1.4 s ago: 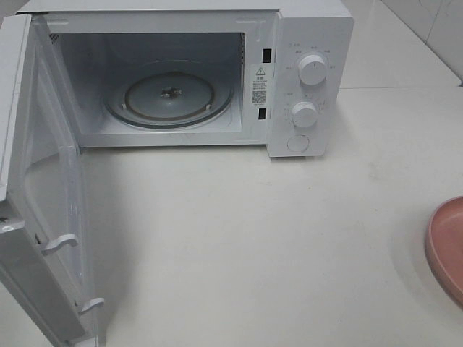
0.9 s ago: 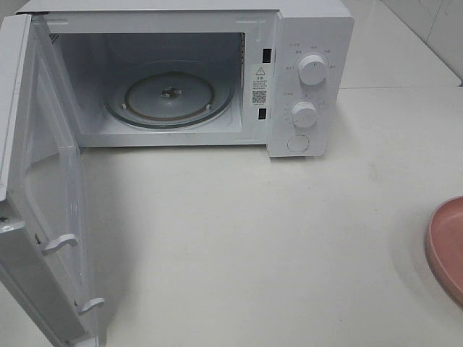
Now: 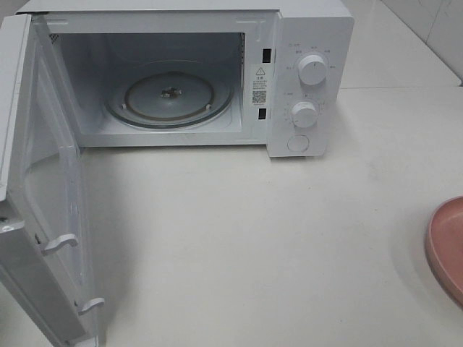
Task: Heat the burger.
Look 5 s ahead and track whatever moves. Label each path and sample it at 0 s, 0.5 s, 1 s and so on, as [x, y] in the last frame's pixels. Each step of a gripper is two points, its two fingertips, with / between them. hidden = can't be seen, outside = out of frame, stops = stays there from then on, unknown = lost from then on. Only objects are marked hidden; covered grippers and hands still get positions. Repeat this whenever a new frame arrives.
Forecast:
white microwave door: [42, 166] [42, 166] [42, 166] [50, 163] [97, 143] [141, 110] [150, 98] [150, 94] [150, 91] stops
black robot gripper: outside outside outside outside [80, 113]/[78, 155] [121, 100]/[126, 136] [166, 75]/[181, 103] [196, 52]/[217, 73] [216, 41]/[238, 62] [235, 41]/[257, 67] [244, 47]/[263, 73]

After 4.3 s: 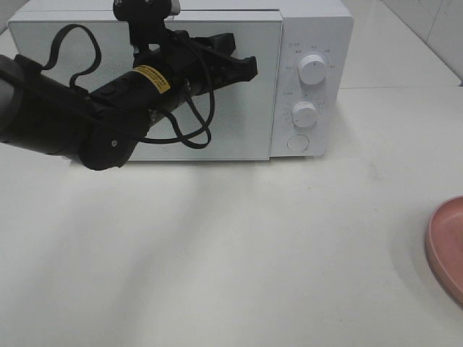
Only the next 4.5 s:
black robot gripper: [234, 41]/[255, 67] [238, 41]/[259, 68] [261, 65]/[274, 87] [228, 130]/[231, 168] outside outside outside outside outside outside

